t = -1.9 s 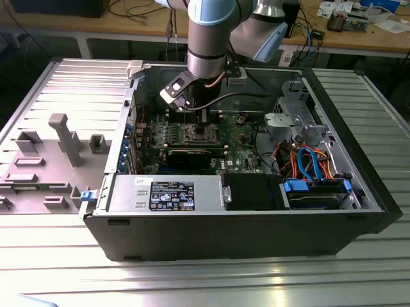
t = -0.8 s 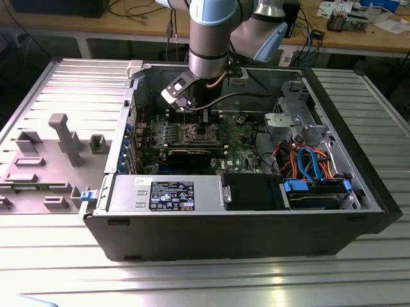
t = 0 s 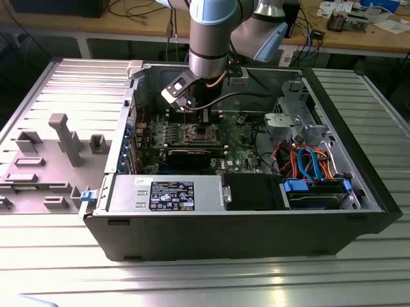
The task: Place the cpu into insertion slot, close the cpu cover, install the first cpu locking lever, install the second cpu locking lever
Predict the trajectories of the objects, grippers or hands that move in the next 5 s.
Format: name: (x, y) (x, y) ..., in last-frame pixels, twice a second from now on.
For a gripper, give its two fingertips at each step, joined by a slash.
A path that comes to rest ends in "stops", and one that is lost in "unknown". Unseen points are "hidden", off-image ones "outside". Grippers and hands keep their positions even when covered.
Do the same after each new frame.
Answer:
gripper: (201, 131)/(201, 131) (201, 130)/(201, 130) (201, 130)/(201, 129) (201, 129)/(201, 129) (201, 129)/(201, 129) (201, 128)/(201, 128) (201, 127)/(201, 127) (201, 125)/(201, 125) stops

